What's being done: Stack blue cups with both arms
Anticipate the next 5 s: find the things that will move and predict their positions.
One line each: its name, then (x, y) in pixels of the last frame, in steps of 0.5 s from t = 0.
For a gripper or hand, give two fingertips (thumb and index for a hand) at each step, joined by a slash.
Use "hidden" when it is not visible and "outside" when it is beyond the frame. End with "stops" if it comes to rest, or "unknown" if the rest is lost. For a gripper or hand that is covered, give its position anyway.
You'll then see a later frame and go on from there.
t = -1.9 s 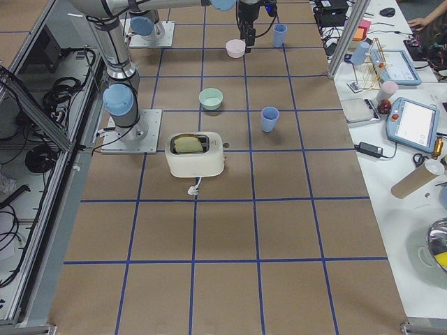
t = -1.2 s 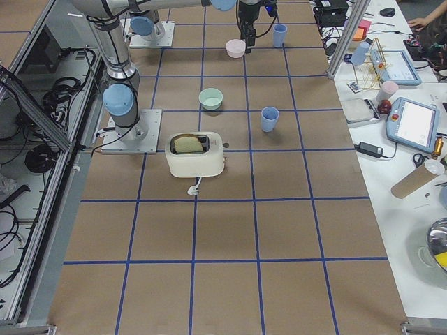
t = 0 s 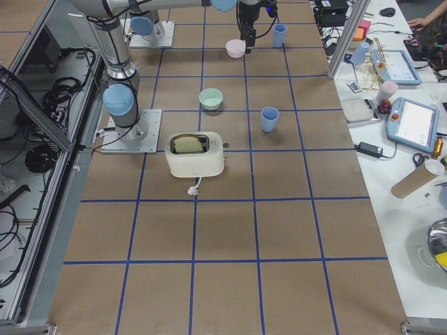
blue cup: (279, 36) (279, 36) (279, 36) (280, 35) (280, 35) (277, 40) (265, 55) (254, 64) (251, 65) stops
robot's left gripper: outside outside/(265, 2) (280, 12)/(281, 21) (280, 24)/(281, 32) (281, 32)/(281, 36) (282, 33)/(282, 33) (270, 52)/(270, 52) (255, 62)/(255, 62) (254, 59)/(253, 63) (258, 28)/(259, 37) outside/(252, 5)
robot's right gripper: (243, 41)/(247, 53) (242, 41)/(247, 54) (243, 41)/(247, 54) (242, 41)/(247, 54) (242, 41)/(247, 54) (243, 40)/(247, 53) (242, 41)/(247, 54) (243, 43)/(247, 56) (245, 45)/(248, 59) (257, 58)/(261, 72) (272, 84)/(276, 99)

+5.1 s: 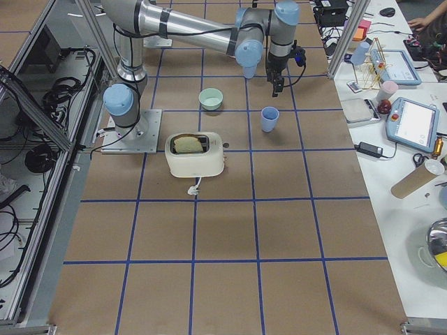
blue cup: (270, 119) (269, 119) (269, 119) (269, 118) (270, 108) (271, 97) (270, 83) (260, 56) (255, 51) (252, 53) (251, 57)
human hand: (414, 29)/(408, 25) (406, 25)/(399, 21) (398, 21)/(390, 17) (390, 17)/(383, 13) (390, 17)/(383, 13) (390, 17)/(383, 13) (390, 16)/(383, 11) (389, 7)/(382, 3) outside outside (415, 29)/(409, 25)
robot's left gripper: outside/(250, 3) outside stops
robot's right gripper: (273, 87)/(278, 101) (277, 103)/(282, 118) (274, 108)/(279, 123) (269, 110)/(273, 125) (269, 116)/(271, 124) (273, 114)/(273, 115) (271, 82)/(271, 82) (259, 52)/(259, 52) (253, 49)/(253, 49) (251, 51)/(251, 52) (256, 47)/(255, 53)

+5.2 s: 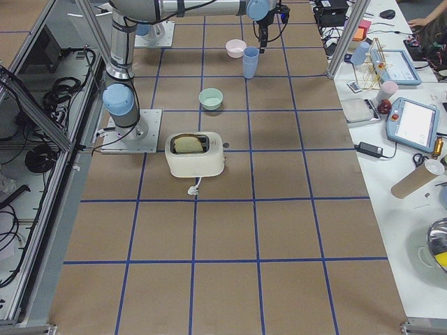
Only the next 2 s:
robot's right gripper: (260, 43)/(261, 53) (257, 41)/(260, 53) (248, 41)/(250, 55) stops

